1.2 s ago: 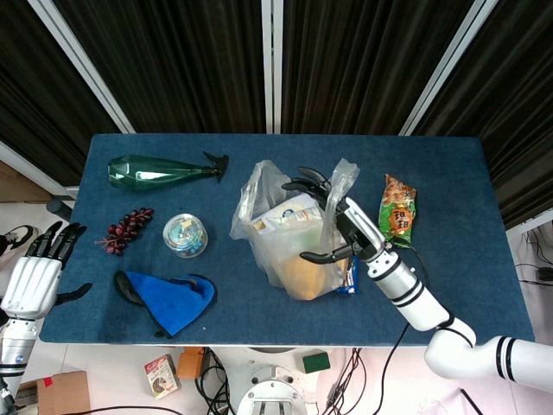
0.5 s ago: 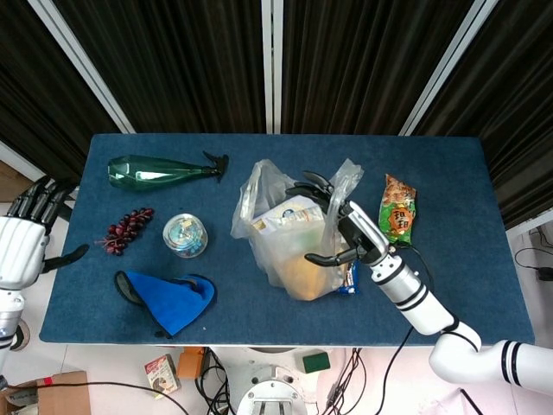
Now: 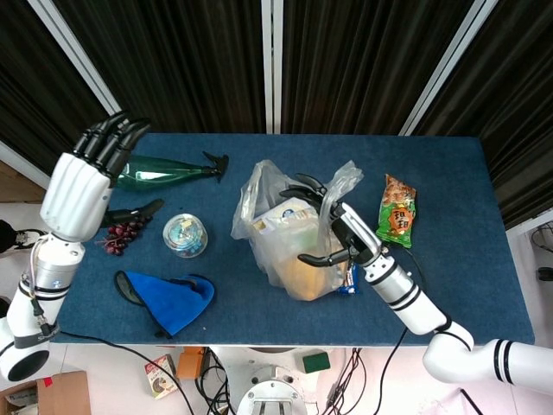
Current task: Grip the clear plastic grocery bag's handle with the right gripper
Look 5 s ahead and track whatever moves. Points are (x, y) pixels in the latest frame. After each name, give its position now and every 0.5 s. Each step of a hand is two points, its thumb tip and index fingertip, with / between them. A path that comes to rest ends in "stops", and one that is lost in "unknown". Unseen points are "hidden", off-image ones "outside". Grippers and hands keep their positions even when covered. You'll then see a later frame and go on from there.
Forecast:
left robot hand: (162, 201)/(149, 124) (225, 207)/(226, 128) (251, 203)/(259, 125) (267, 203)/(274, 120) (274, 202)/(279, 113) (269, 196)/(275, 104) (267, 195)/(278, 102) (269, 195)/(282, 103) (271, 190)/(284, 94) (267, 178)/(274, 82) (253, 165)/(251, 71)
right robot hand: (298, 257)/(280, 194) (295, 258)/(277, 194) (295, 259)/(276, 195) (292, 260)/(274, 197) (284, 264)/(266, 201) (266, 262)/(250, 201) (252, 261)/(236, 199) (243, 263)/(224, 201) (235, 264)/(212, 208) (237, 259)/(232, 236) (242, 252)/(255, 252)

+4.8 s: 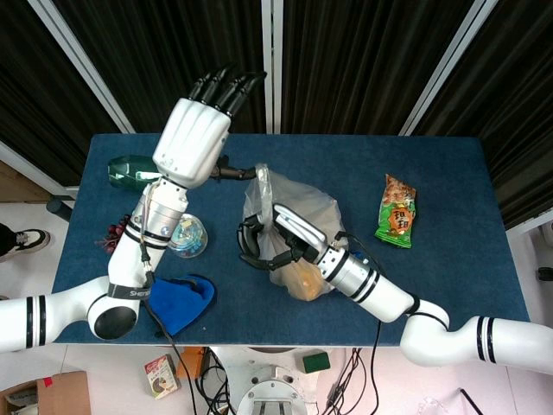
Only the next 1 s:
clear plastic grocery bag with groceries: (292, 235) (288, 243) (272, 258)
left robot hand: (264, 171)/(266, 74) (238, 156)/(227, 67) (191, 153)/(168, 67)
right robot hand: (239, 256)/(249, 255) (247, 246)/(264, 246) (257, 227)/(271, 230)

